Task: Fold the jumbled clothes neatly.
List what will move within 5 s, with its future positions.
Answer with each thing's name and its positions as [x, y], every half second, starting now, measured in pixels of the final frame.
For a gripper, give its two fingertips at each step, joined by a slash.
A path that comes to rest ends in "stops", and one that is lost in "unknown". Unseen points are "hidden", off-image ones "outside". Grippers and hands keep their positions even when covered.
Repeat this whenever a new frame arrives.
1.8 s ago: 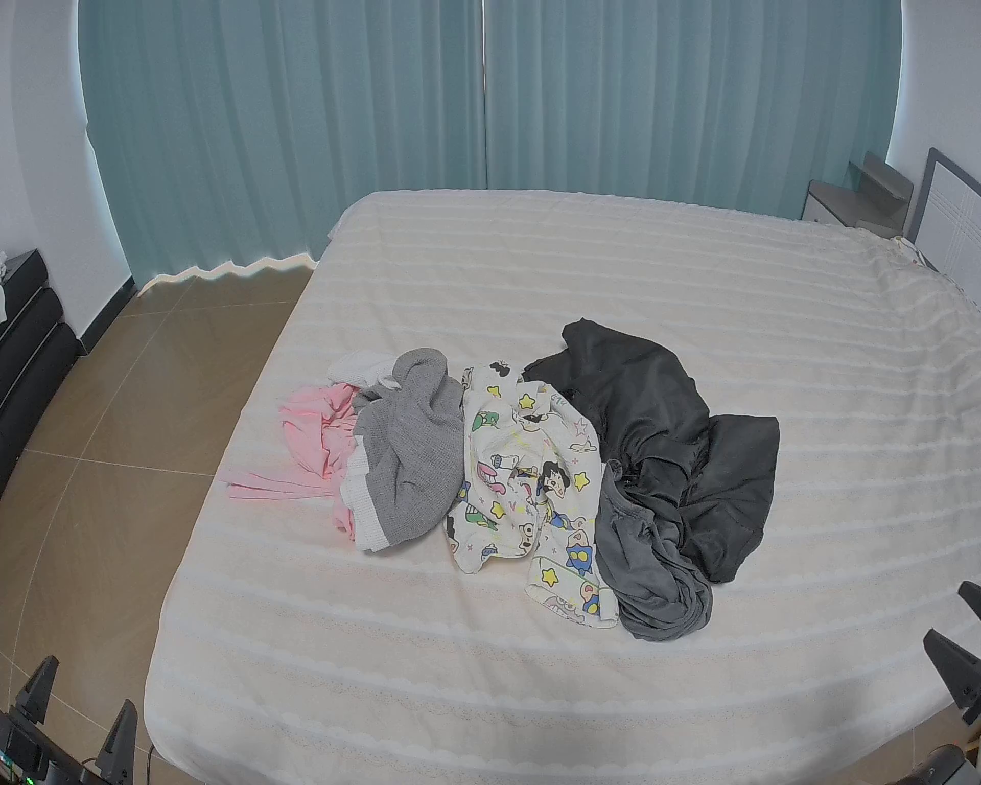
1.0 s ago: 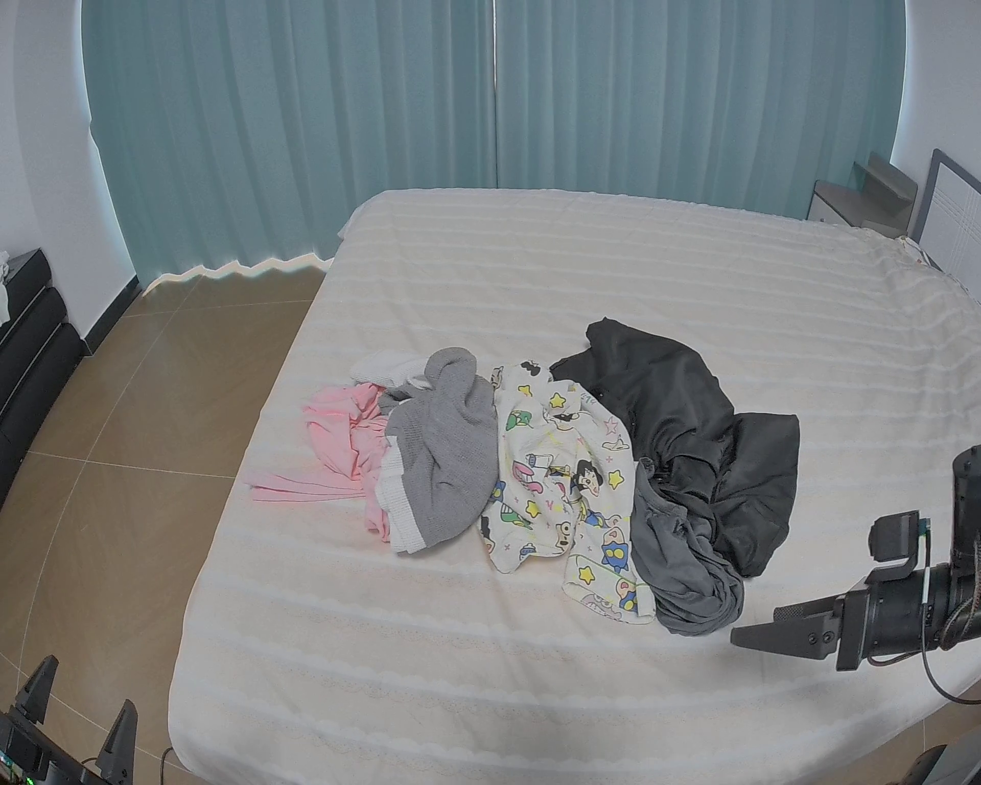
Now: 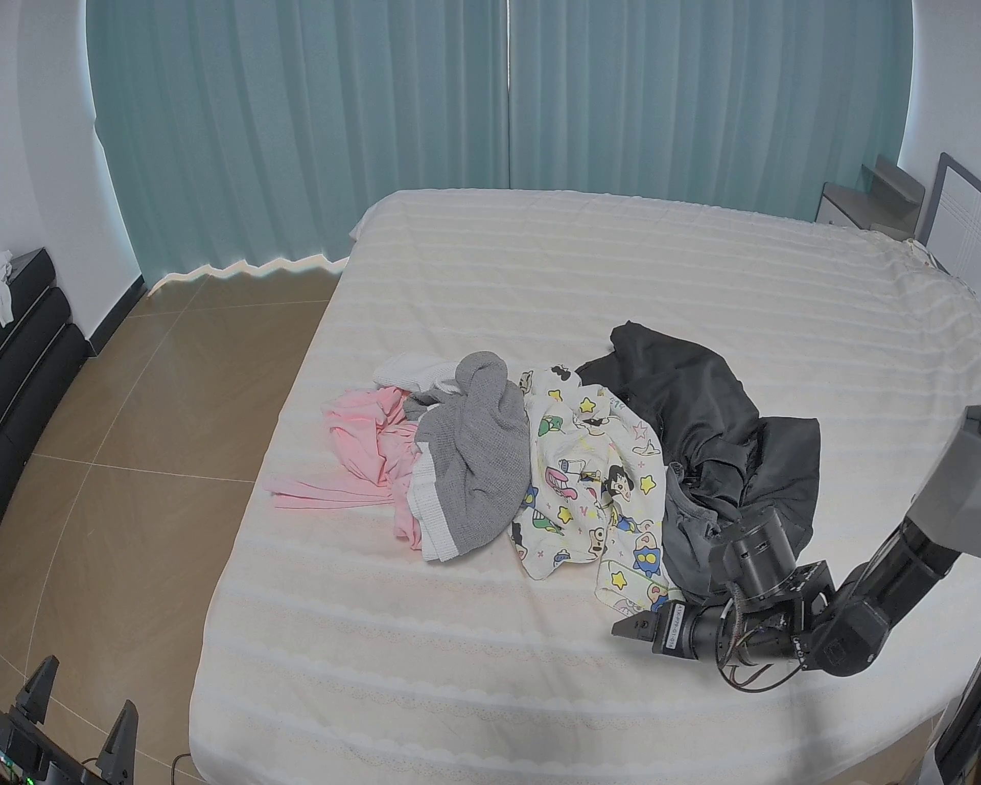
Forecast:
white cartoon-print shirt: [593, 485] [593, 485] [593, 485] [592, 479] [591, 471] [601, 466] [632, 457] [636, 436] [594, 413] [569, 403] [569, 399]
robot's left gripper: [54, 663]/[125, 706] [54, 664]/[125, 706] [54, 664]/[125, 706] [54, 664]/[125, 706] [54, 664]/[125, 706] [54, 663]/[125, 706] [7, 618]/[69, 678] [87, 543]/[140, 652] [293, 523]/[351, 646] [393, 496]/[483, 569] [450, 488]/[554, 515]
robot's right gripper: [616, 620]/[682, 637] [616, 605]/[682, 629] [599, 572]/[662, 601] [624, 578]/[630, 581] [630, 556]/[634, 558] [675, 476]/[679, 479] [729, 353]/[733, 356] [724, 163]/[727, 170] [635, 48]/[641, 56] [583, 47]/[589, 54] [595, 38]/[601, 45]

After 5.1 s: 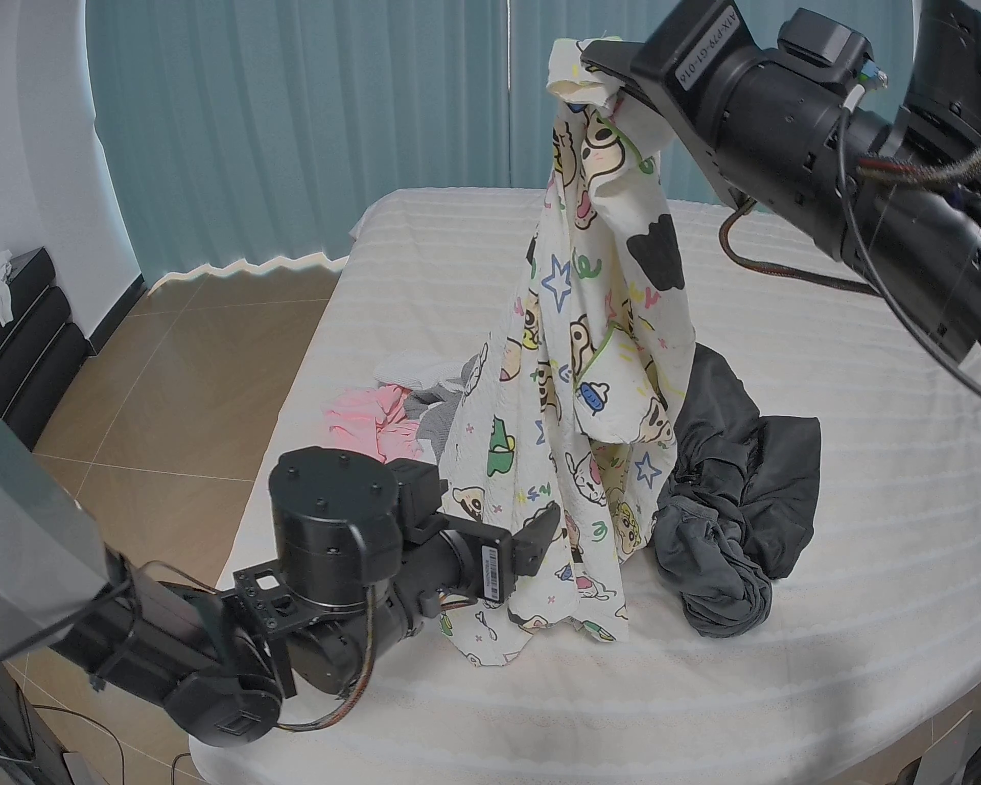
white cartoon-print shirt: [570, 399] [581, 397] [592, 401] [594, 403] [604, 410] [598, 427] [576, 402] [528, 314] [512, 308] [518, 357] [523, 397]
robot's left gripper: [442, 481]/[548, 502] [467, 476]/[576, 490] [483, 509]/[592, 526] [479, 525]/[585, 542] [530, 559]/[534, 560] [465, 542]/[471, 544] [291, 357]/[296, 357] [176, 128]/[180, 126] [188, 270]/[193, 269] [186, 307]/[190, 306] [172, 324]/[177, 324]
robot's right gripper: [597, 37]/[603, 44] [607, 35]/[613, 43] [623, 41]/[629, 48] [631, 47]/[636, 55] [658, 66]/[664, 73] [725, 127]/[729, 133] [790, 180]/[793, 185] [863, 111]/[865, 117] [859, 205]/[860, 211] [873, 216]/[874, 223] [891, 211]/[891, 218]

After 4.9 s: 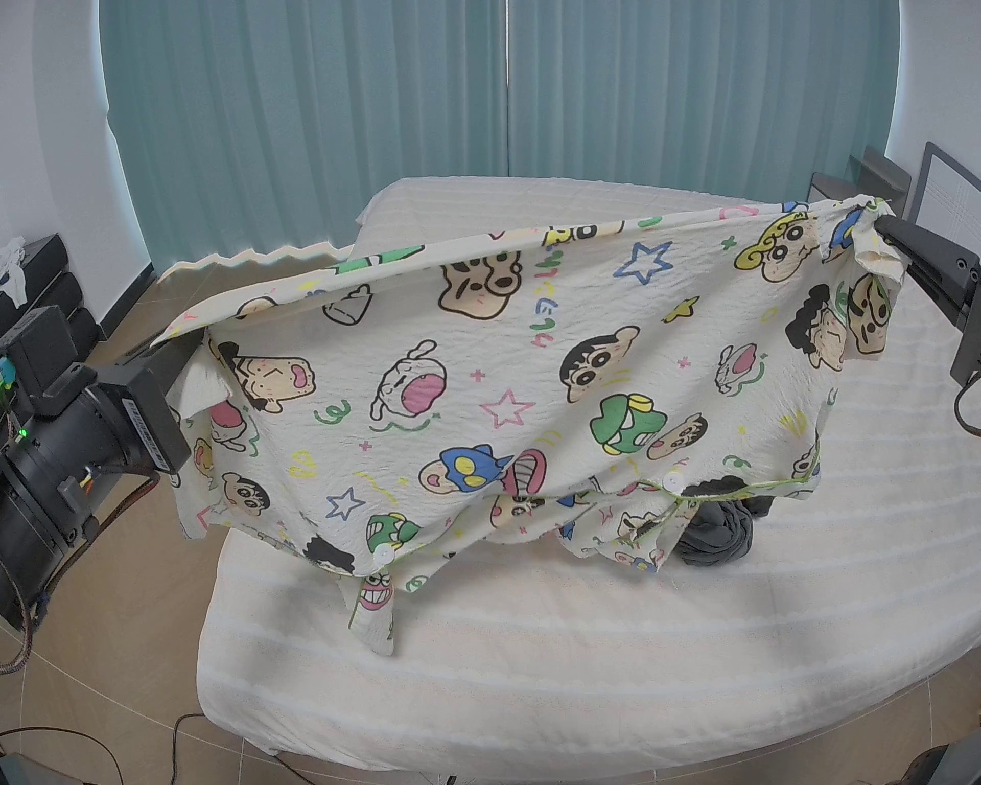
white cartoon-print shirt: [523, 396] [523, 403] [535, 403] [541, 414] [540, 414] [546, 416] [549, 414] [553, 413] [556, 411] stops
robot's right gripper: [888, 210]/[889, 217] [906, 216]/[906, 223] [923, 223]/[922, 229] [934, 235]/[933, 241] [937, 234]/[936, 241] [939, 232]/[939, 238] [940, 227]/[940, 233] [946, 227]/[946, 233] [948, 231]/[948, 237] [951, 238]/[951, 244] [967, 234]/[967, 240]

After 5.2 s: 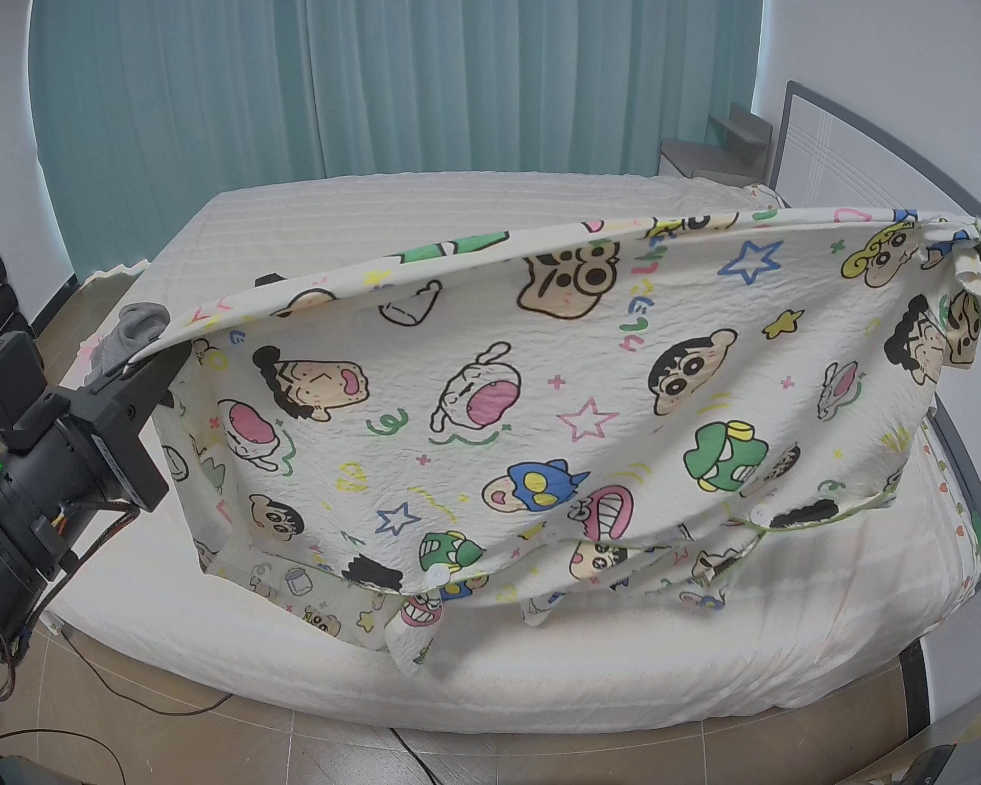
white cartoon-print shirt: [572, 414] [563, 494] [573, 460] [583, 439] [858, 626] [863, 560] [800, 514] [733, 448] [700, 432] [676, 429] [679, 428]
robot's left gripper: [160, 337]/[164, 337] [164, 419]/[168, 420] [161, 395]/[165, 395] [111, 368]/[114, 368] [123, 425]/[126, 425] [173, 474]/[176, 476] [260, 535]/[264, 538] [443, 549]/[460, 558] [480, 559]/[584, 600] [440, 580]/[537, 627] [462, 553]/[557, 591]
robot's right gripper: outside [980, 296]/[979, 301] outside outside outside outside [922, 223]/[919, 229] [793, 74]/[793, 84] [704, 35]/[705, 46] [714, 46]/[715, 57] [718, 45]/[720, 56]

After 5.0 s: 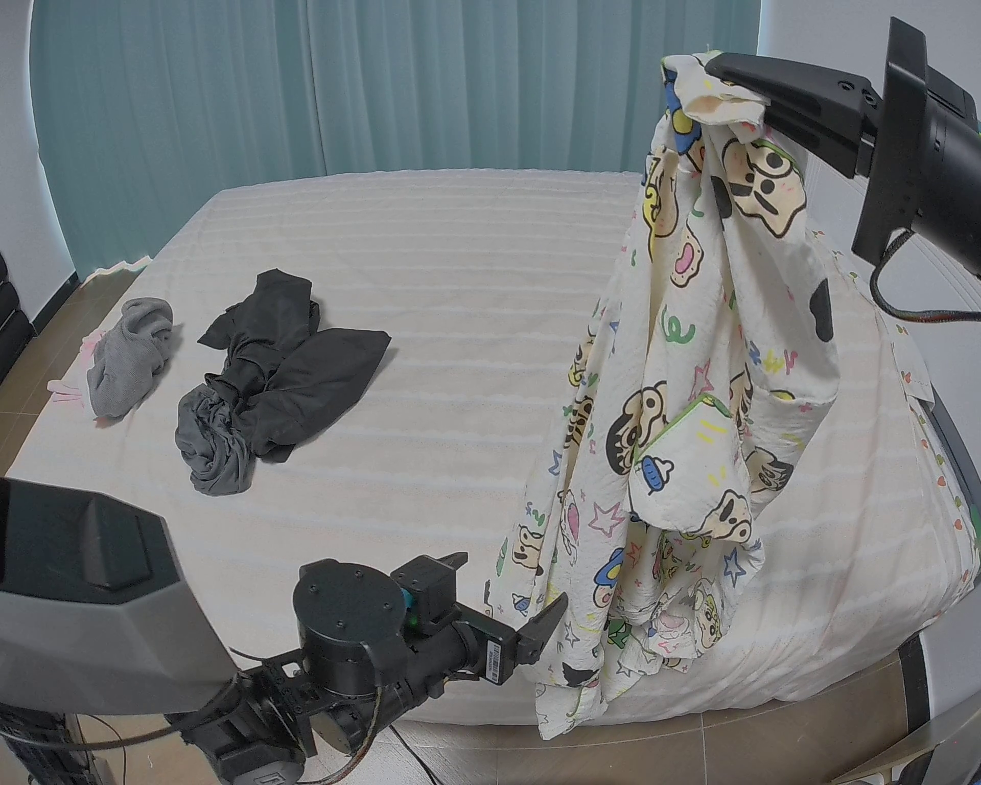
white cartoon-print shirt: [679, 428] [681, 429] [682, 448] [652, 467] [591, 465] [573, 471] [566, 479] [558, 487] [553, 506] [552, 524] [552, 540]
robot's left gripper: [462, 553]/[557, 591] [498, 569]/[503, 571] [462, 497]/[467, 498] [373, 400]/[377, 400] [215, 327]/[219, 326] [192, 313]/[195, 312] [303, 297]/[307, 296] [349, 299]/[353, 298] [370, 309]/[374, 308] [398, 340]/[402, 339] [414, 350]/[419, 349]
robot's right gripper: [718, 45]/[720, 56] [720, 47]/[722, 58] [788, 78]/[789, 88] [841, 139]/[841, 148] [900, 243]/[899, 250] [889, 293]/[888, 299] [791, 274]/[793, 279] [753, 291]/[755, 295] [746, 295]/[748, 299] [719, 311]/[721, 315] [688, 341]/[691, 344]

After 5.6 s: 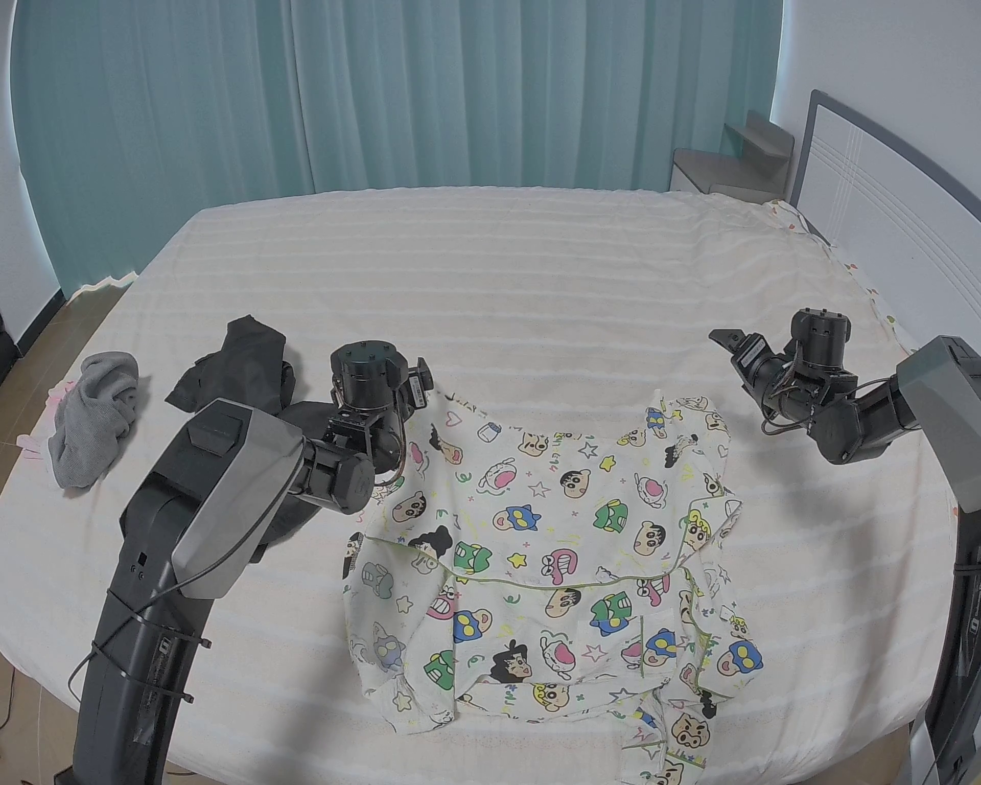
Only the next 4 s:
robot's left gripper: [347, 373]/[412, 357] [317, 361]/[380, 333] [348, 461]/[419, 422] [370, 703]/[457, 675] [398, 698]/[481, 670] [410, 696]/[489, 668] [411, 691]/[480, 666] [409, 674]/[413, 673] [358, 589]/[361, 588]
robot's right gripper: [710, 330]/[741, 378] [756, 379]/[786, 433] [799, 391]/[820, 452] [832, 401]/[842, 464] [839, 399]/[848, 462] [839, 401]/[848, 463] stops

